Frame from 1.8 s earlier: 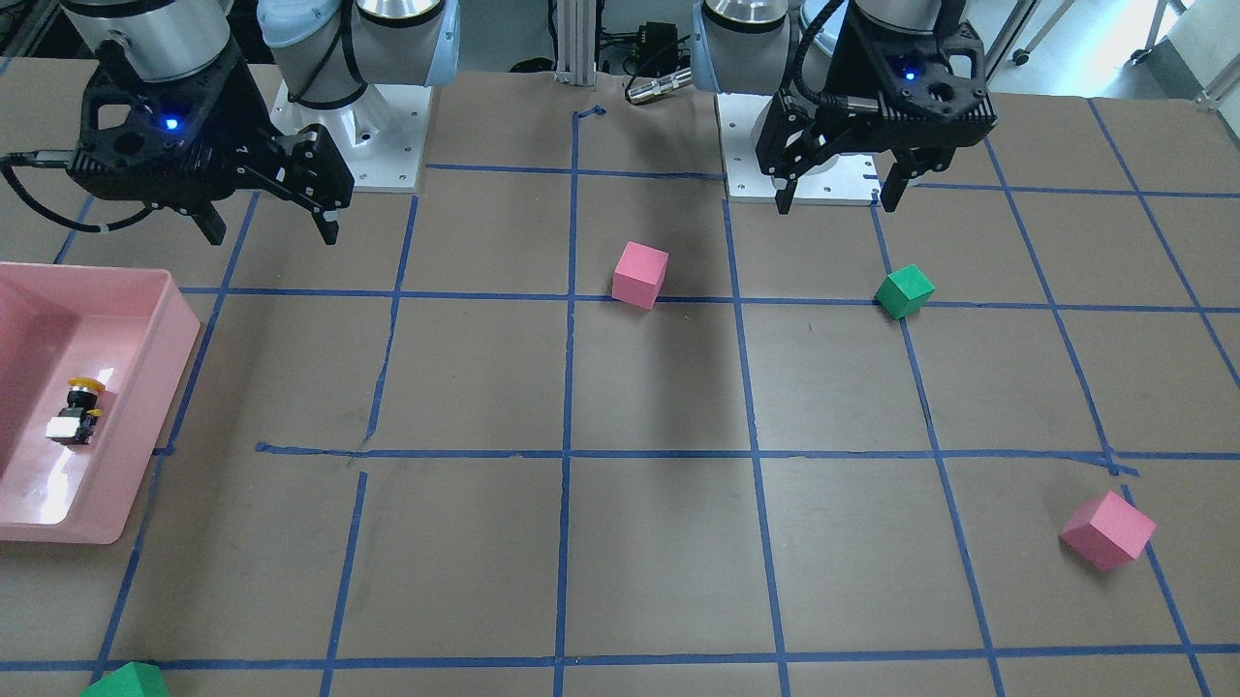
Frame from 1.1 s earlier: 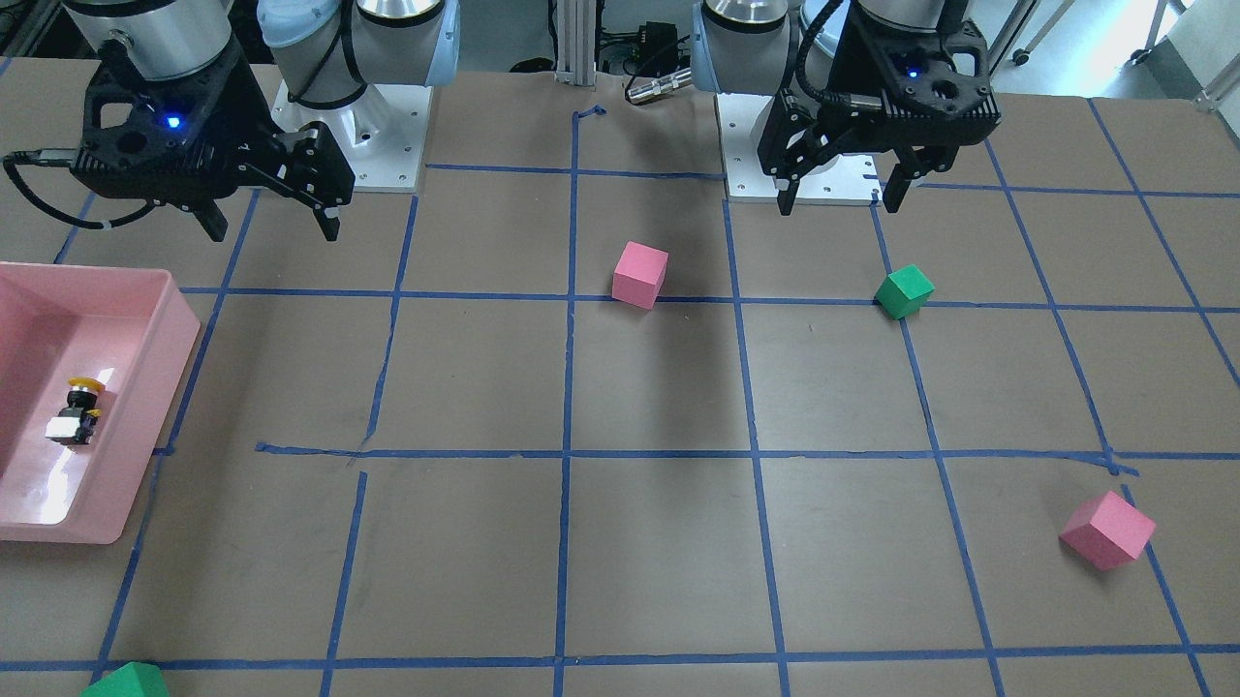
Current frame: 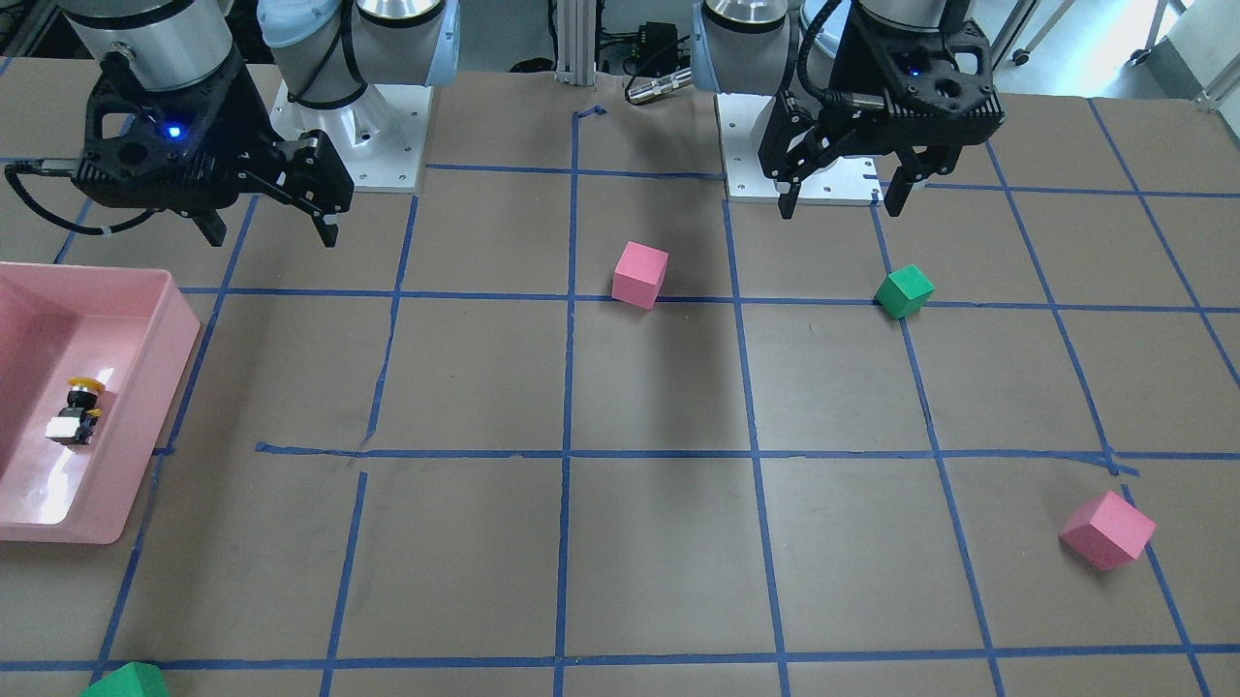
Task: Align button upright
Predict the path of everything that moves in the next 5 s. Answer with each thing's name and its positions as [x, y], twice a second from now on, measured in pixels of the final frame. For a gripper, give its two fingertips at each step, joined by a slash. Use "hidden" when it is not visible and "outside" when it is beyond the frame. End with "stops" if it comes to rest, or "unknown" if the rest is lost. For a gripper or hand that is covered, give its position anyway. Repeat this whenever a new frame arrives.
yellow-capped push button: [76, 412] [76, 412] [76, 412] [76, 412] [76, 412] [76, 412] [76, 412] [74, 412] [61, 410] [48, 407] [36, 402]
robot's right gripper: [322, 242]/[219, 240] [263, 257]/[158, 248] [130, 300]/[26, 298] [48, 358]/outside [48, 386]/outside [58, 407]/outside [92, 404]/[17, 401] [102, 409]/[30, 406] [107, 411]/[45, 408] [91, 412]/[61, 411] [69, 401]/[37, 398]

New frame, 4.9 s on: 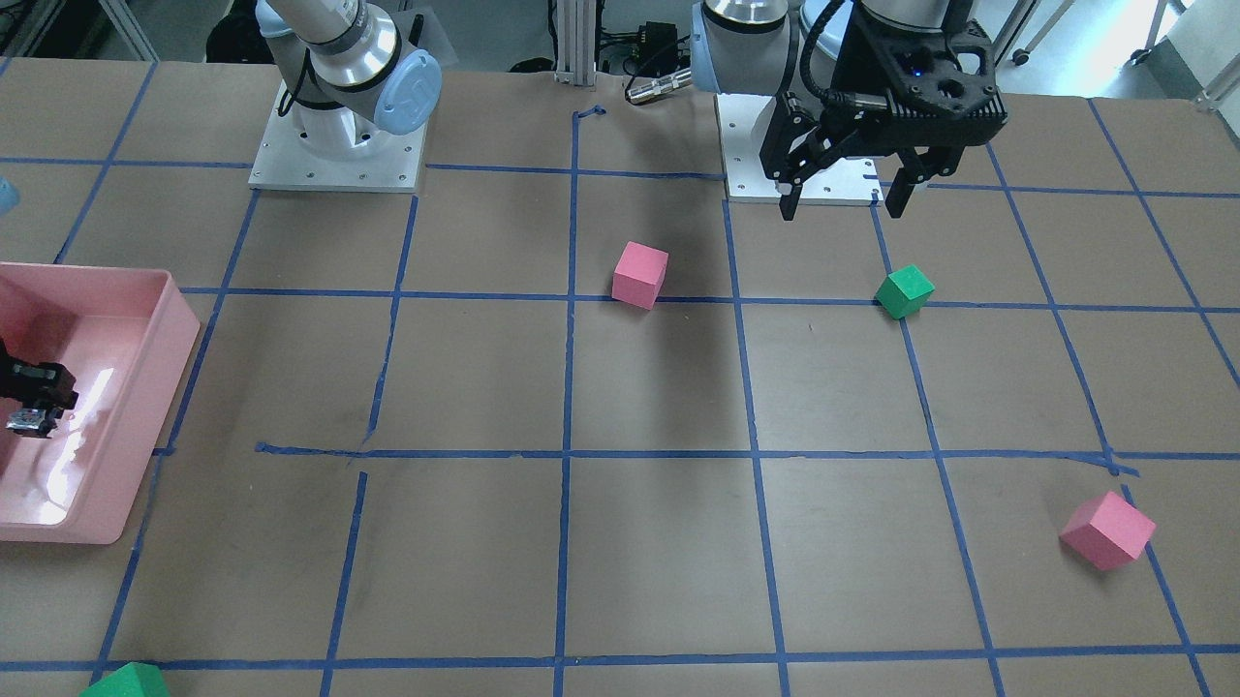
yellow-capped push button: [37, 405] [27, 379] [107, 366] [241, 360] [416, 389] [557, 429] [588, 462] hidden hidden hidden hidden
robot's right gripper: [71, 403]/[39, 401] [56, 374]/[22, 371] [117, 342]/[78, 346] [315, 340]/[276, 349] [526, 388]/[493, 400] [585, 431]/[557, 446] [614, 451]/[588, 468] [585, 468]/[556, 477] [592, 481]/[561, 486] [613, 480]/[583, 487] [614, 483]/[585, 490]

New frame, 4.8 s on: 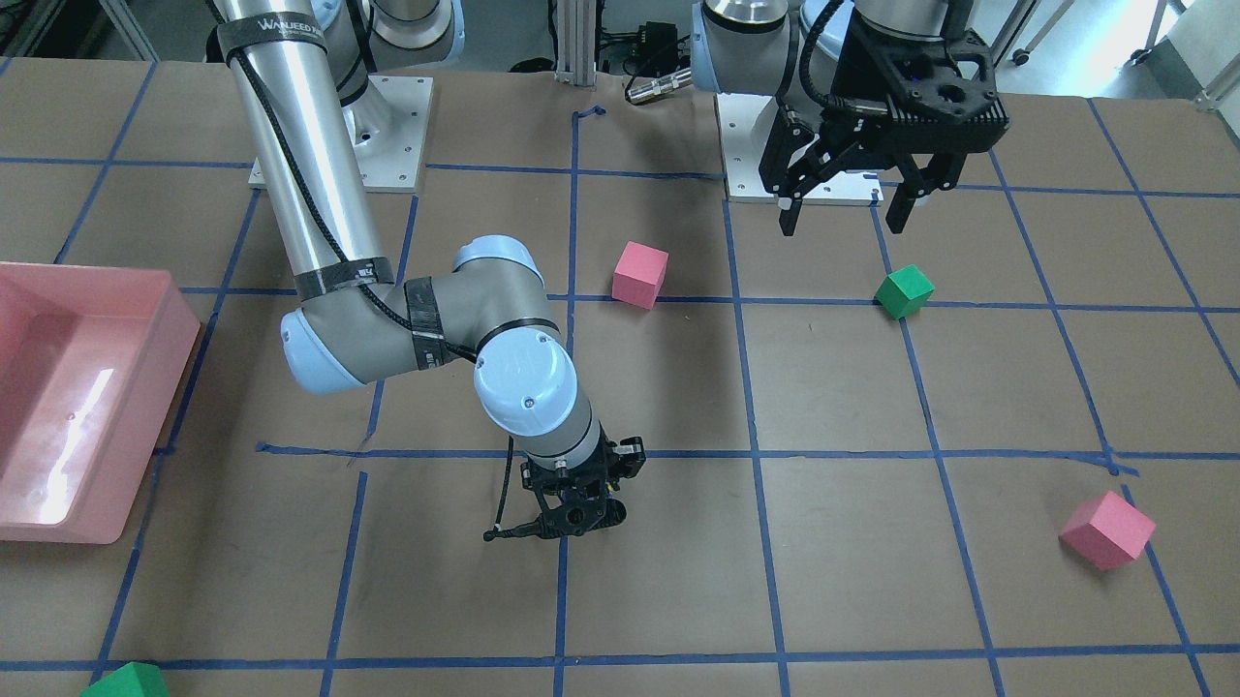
robot's left gripper: [891, 224]/[790, 239] [888, 224]/[789, 239] [885, 226]/[786, 240] [869, 275]/[774, 289] [796, 362]/[713, 372] [733, 399]/[663, 414] [678, 437]/[613, 456] [659, 457]/[596, 476] [660, 466]/[592, 484] [662, 467]/[596, 487] [644, 458]/[584, 477]
robot's right gripper: [613, 481]/[584, 488] [616, 489]/[587, 496] [628, 482]/[576, 494] [614, 455]/[540, 475] [494, 415]/[414, 434] [377, 320]/[285, 342] [373, 283]/[280, 306] [373, 276]/[278, 289] [362, 248]/[267, 255] [336, 228]/[236, 230] [340, 227]/[240, 224]

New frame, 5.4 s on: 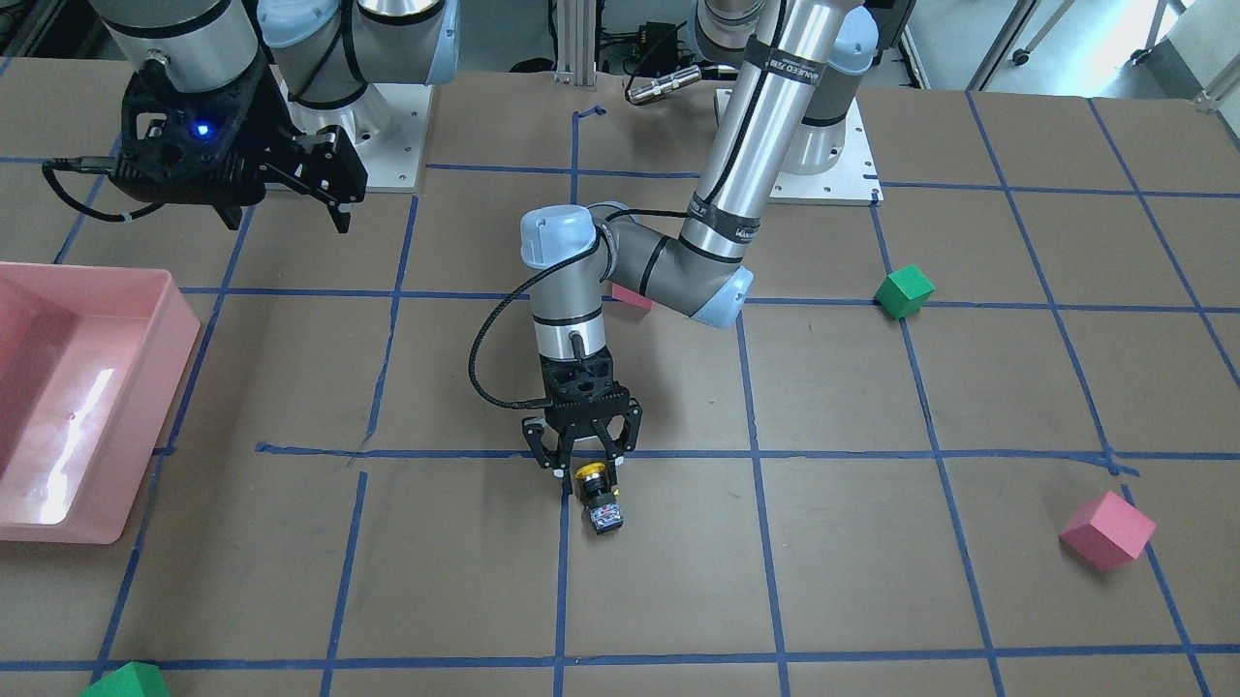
yellow-capped push button: [601, 498] [600, 494] [599, 491] [616, 486] [620, 474] [583, 456] [556, 443] stops
robot's left gripper: [638, 461]/[595, 475] [637, 462]/[608, 472] [633, 460]/[604, 469] [658, 448]/[629, 459] [635, 428]/[610, 446] [586, 412]/[569, 437] [580, 413]/[564, 438] [604, 398]/[567, 454] [692, 366]/[635, 414] [784, 272]/[691, 277] [810, 238]/[712, 230]

